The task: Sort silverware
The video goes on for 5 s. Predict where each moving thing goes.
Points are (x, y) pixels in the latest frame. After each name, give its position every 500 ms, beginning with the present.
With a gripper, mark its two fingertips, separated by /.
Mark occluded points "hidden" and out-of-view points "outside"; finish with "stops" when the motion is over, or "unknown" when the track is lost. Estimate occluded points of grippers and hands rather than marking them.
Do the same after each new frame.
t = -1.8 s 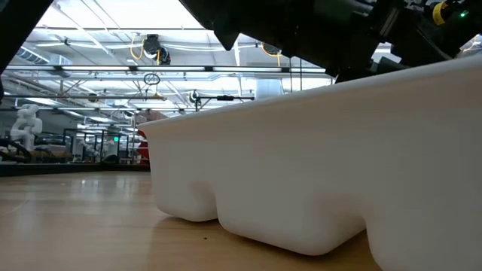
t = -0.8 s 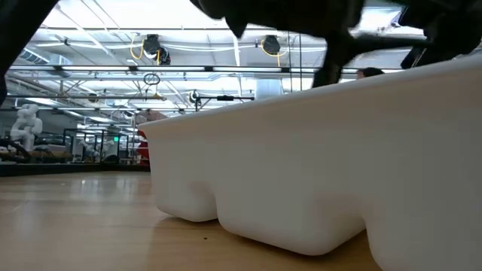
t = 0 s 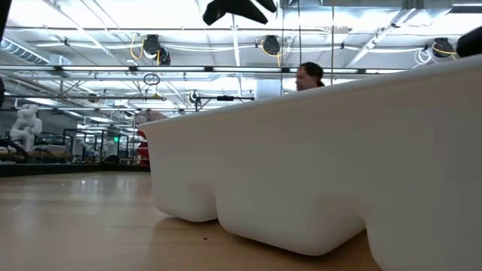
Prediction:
robot's left gripper: (266, 21)/(274, 10) (262, 29)/(269, 20) (250, 40)/(256, 32) (238, 41)/(245, 36) outside outside outside outside outside stops
robot's right gripper: outside outside outside (355, 61)/(355, 62) (268, 94)/(272, 96) (232, 160)/(237, 158) (234, 170)/(240, 168) (233, 173)/(233, 173) (223, 131)/(223, 131) (232, 169)/(241, 168) (234, 189)/(237, 189)

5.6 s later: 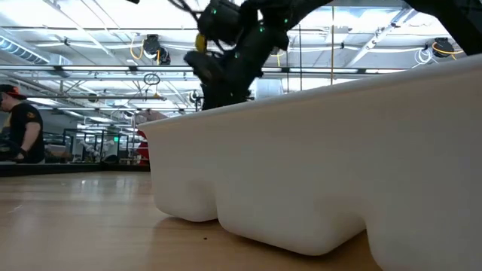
robot's left gripper: (141, 4)/outside outside outside outside outside outside outside outside outside stops
robot's right gripper: (200, 130)/(200, 130) outside outside outside outside outside outside outside outside outside outside

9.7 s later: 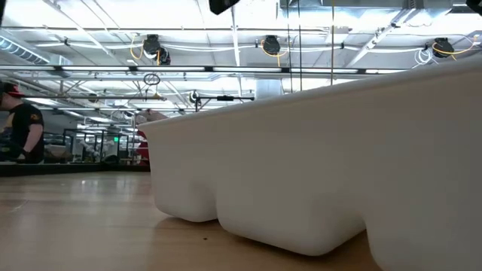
robot's left gripper: outside (276, 53)/(276, 53) (300, 79)/(300, 79) (316, 83)/(315, 81) (325, 80)/(325, 77) outside outside outside outside stops
robot's right gripper: outside outside outside outside outside (391, 12)/(385, 29) (263, 71)/(267, 77) (240, 126)/(242, 126) (241, 157)/(245, 157) (242, 178)/(247, 176) (246, 176)/(246, 176)

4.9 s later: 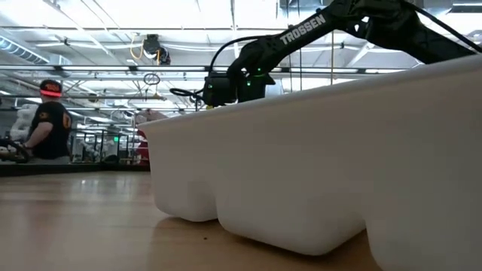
robot's left gripper: outside outside outside (162, 5)/(162, 1) (162, 5)/(162, 1) (162, 5)/(162, 1) (162, 5)/(161, 1) (162, 5)/(161, 1) (160, 11)/(160, 8) (163, 55)/(164, 50) (197, 39)/(196, 34)
robot's right gripper: (244, 177)/(245, 177) (244, 165)/(244, 165) (240, 169)/(246, 168) (246, 178)/(247, 178) (241, 155)/(241, 155) (256, 170)/(259, 170) (246, 176)/(251, 175) (253, 176)/(253, 176) (246, 165)/(246, 165) (267, 96)/(267, 96) (314, 74)/(314, 74)

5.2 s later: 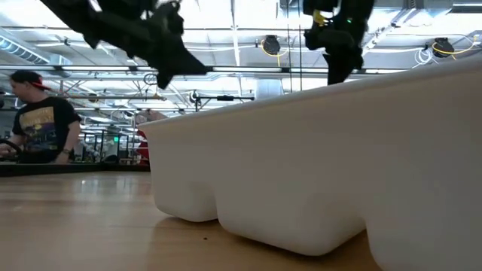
robot's left gripper: (208, 71)/(208, 71) (213, 148)/(213, 148) (202, 168)/(202, 168) (208, 166)/(208, 166) (200, 180)/(200, 180) (184, 187)/(184, 187) (174, 188)/(174, 188) (170, 189)/(170, 189) (170, 189)/(170, 189) (164, 188)/(164, 188) (139, 175)/(139, 175)
robot's right gripper: (329, 92)/(329, 92) (325, 95)/(325, 95) (318, 92)/(318, 92) (314, 90)/(314, 90) (311, 89)/(311, 89) (304, 110)/(305, 111) (294, 153)/(296, 154) (276, 144)/(279, 147) (258, 136)/(268, 140) stops

